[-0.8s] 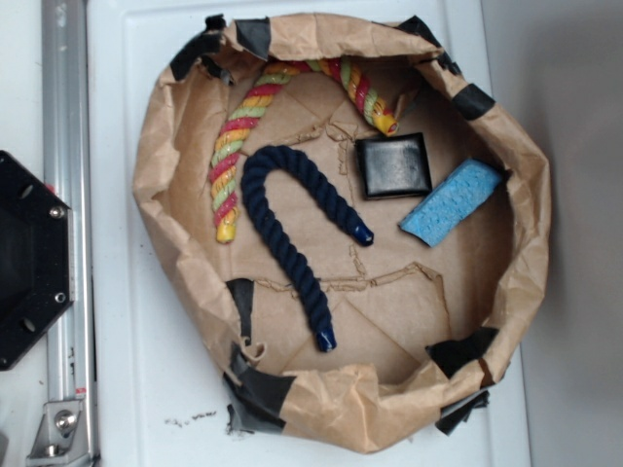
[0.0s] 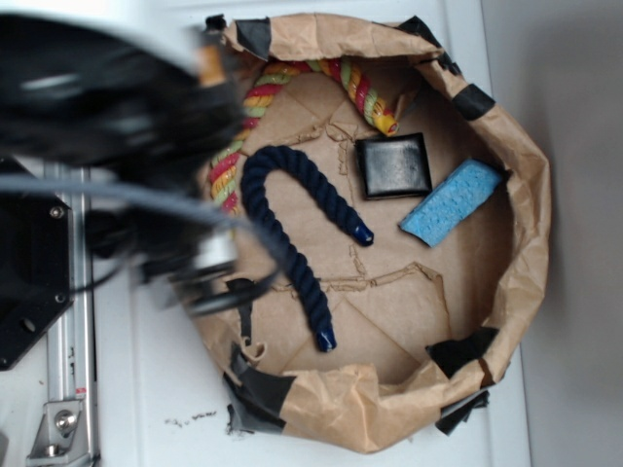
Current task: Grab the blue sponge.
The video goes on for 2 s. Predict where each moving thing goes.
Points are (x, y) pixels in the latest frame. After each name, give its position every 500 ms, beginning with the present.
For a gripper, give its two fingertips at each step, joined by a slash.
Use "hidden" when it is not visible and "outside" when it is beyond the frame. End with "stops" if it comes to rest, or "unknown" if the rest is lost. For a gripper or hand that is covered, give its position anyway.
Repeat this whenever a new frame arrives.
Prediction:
blue sponge: (452, 202) (450, 202) (449, 202) (439, 218) hidden
black square box: (393, 166) hidden hidden hidden (358, 181)
black robot gripper: (200, 136)/(209, 238) (306, 146)/(319, 238) (413, 157)/(429, 238) (446, 185)/(453, 258) (397, 223)/(392, 296)

